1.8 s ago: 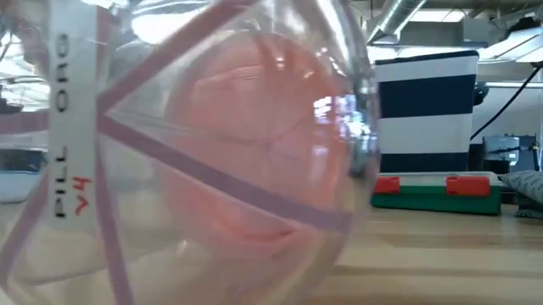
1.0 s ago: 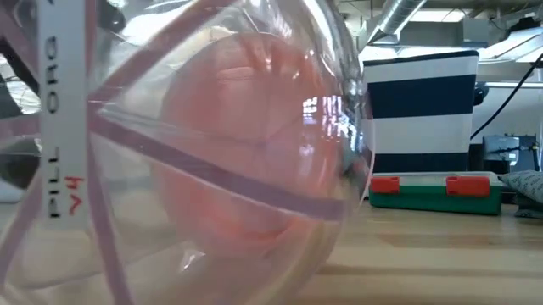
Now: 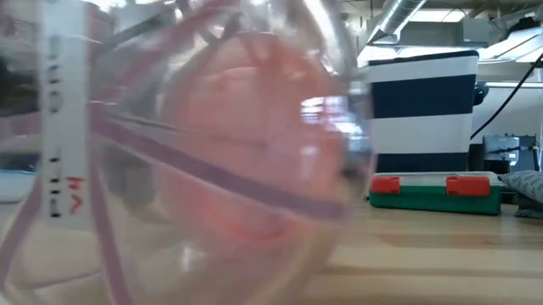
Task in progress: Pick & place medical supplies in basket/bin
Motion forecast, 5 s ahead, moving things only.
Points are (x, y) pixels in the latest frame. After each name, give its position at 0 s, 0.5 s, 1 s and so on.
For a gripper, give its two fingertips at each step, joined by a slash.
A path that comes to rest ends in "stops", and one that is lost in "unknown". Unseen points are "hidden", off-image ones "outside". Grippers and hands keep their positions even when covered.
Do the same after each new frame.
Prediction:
clear round pill organizer with pink parts: (172, 144) (248, 28) hidden (358, 30) hidden hidden hidden hidden hidden hidden hidden
robot's left gripper: (137, 188)/(135, 191) outside outside outside (325, 81)/(326, 81) (329, 105)/(333, 106) (326, 32)/(333, 31) (296, 3)/outside outside outside outside
robot's right gripper: outside outside outside outside outside outside outside/(482, 3) outside/(429, 16) (407, 69)/(415, 83) (412, 134)/(418, 141) (412, 199)/(417, 190)

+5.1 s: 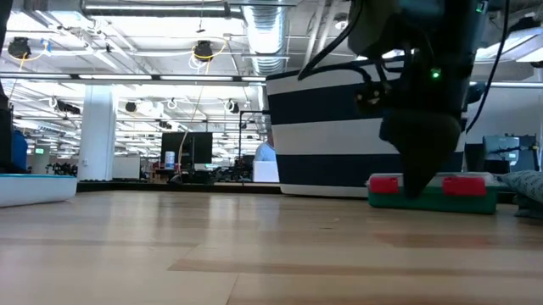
green case with red latches: (432, 192) (442, 192) (424, 162) (386, 71) (377, 17) (375, 51) hidden hidden hidden hidden hidden
robot's left gripper: outside outside outside outside (195, 2)/(201, 2) outside outside outside outside outside outside
robot's right gripper: (409, 203)/(415, 193) (432, 213)/(432, 201) (447, 194)/(447, 193) (363, 52)/(363, 52) outside (360, 59)/(360, 59) (346, 121)/(348, 121) (346, 117)/(350, 118) (357, 66)/(362, 70) (347, 119)/(354, 121) (336, 107)/(343, 108)

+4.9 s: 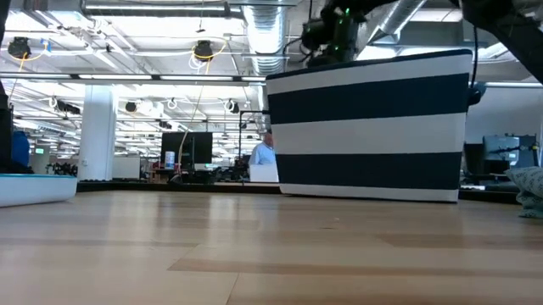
flat white container with blue top: (21, 190) (21, 190) (21, 190) (29, 190) (39, 191) (52, 192) (65, 193) (79, 194) stops
robot's left gripper: outside outside outside (12, 102)/(13, 102) outside (176, 162)/(176, 162) (165, 118)/(165, 118) (77, 127)/(77, 126) (59, 160)/(63, 156) (45, 167)/(48, 165) (39, 159)/(43, 158)
robot's right gripper: (330, 113)/(336, 115) (338, 77)/(345, 80) outside outside outside outside/(332, 2) (321, 29)/(320, 33) (314, 25)/(314, 26) (257, 43)/(257, 43) (222, 109)/(222, 109) (267, 91)/(267, 91)

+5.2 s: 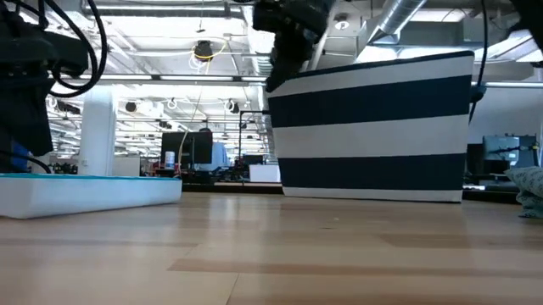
robot's left gripper: (43, 156)/(48, 154) (65, 148)/(73, 143) (79, 142)/(87, 135) (66, 160)/(71, 157) (64, 156)/(70, 152) (64, 156)/(71, 152) (64, 156)/(71, 152) (69, 160)/(74, 155) (79, 171)/(83, 160) (63, 178)/(66, 167) (61, 179)/(64, 169)
robot's right gripper: (266, 96)/(266, 96) (240, 49)/(240, 49) (185, 72)/(185, 72) (117, 137)/(117, 137) (132, 181)/(132, 181) (129, 183)/(129, 183) (115, 158)/(115, 158) (129, 182)/(129, 182) (134, 190)/(134, 190) (139, 201)/(139, 201) (136, 207)/(136, 207)

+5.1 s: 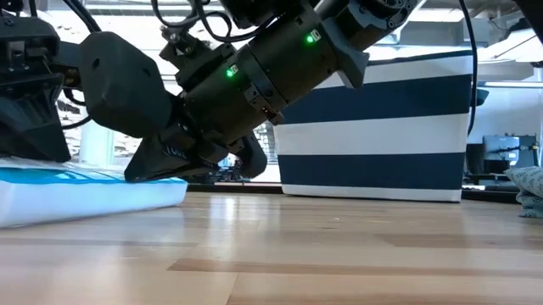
flat white container with blue top: (78, 192) (75, 196) (75, 196) (75, 196) (76, 196) (76, 196) (76, 196) (72, 195) (68, 195) stops
robot's left gripper: (63, 176)/(66, 165) (60, 174)/(63, 166) (54, 167)/(58, 158) (58, 168)/(61, 159) (61, 185)/(65, 173) (63, 183)/(67, 170) (64, 181)/(68, 168) (64, 181)/(68, 168) (45, 189)/(49, 174) (22, 193)/(24, 177) outside
robot's right gripper: (136, 207)/(136, 207) (140, 223)/(140, 223) (130, 143)/(130, 143) (119, 157)/(119, 157) (124, 168)/(124, 168) (126, 175)/(126, 175) (120, 167)/(120, 167) (120, 188)/(120, 188) (110, 208)/(110, 208) (110, 214)/(110, 214) (108, 215)/(108, 215)

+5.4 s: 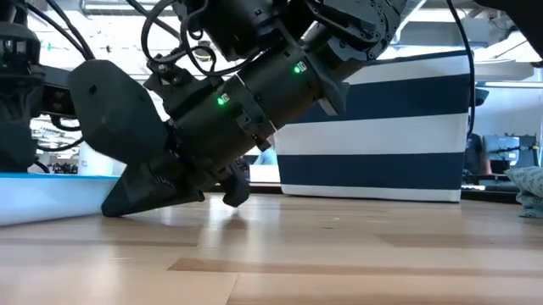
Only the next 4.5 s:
flat white container with blue top: (63, 197) (63, 197) (65, 197) (68, 198) (72, 199) (72, 199) (75, 199) (77, 197) (77, 190) (76, 185)
robot's left gripper: (25, 192)/(28, 162) (24, 198)/(24, 172) (32, 197)/(33, 172) (32, 206)/(31, 178) (30, 203)/(31, 173) (50, 199)/(55, 169) (53, 199)/(58, 170) (54, 199)/(58, 170) (61, 188)/(69, 153) (82, 176)/(93, 139)
robot's right gripper: (116, 241)/(116, 241) (110, 173)/(110, 173) (101, 153)/(101, 153) (104, 190)/(104, 190) (118, 212)/(118, 212) (111, 199)/(111, 199) (105, 150)/(105, 150) (133, 186)/(133, 186) (146, 197)/(146, 197) (137, 230)/(137, 230)

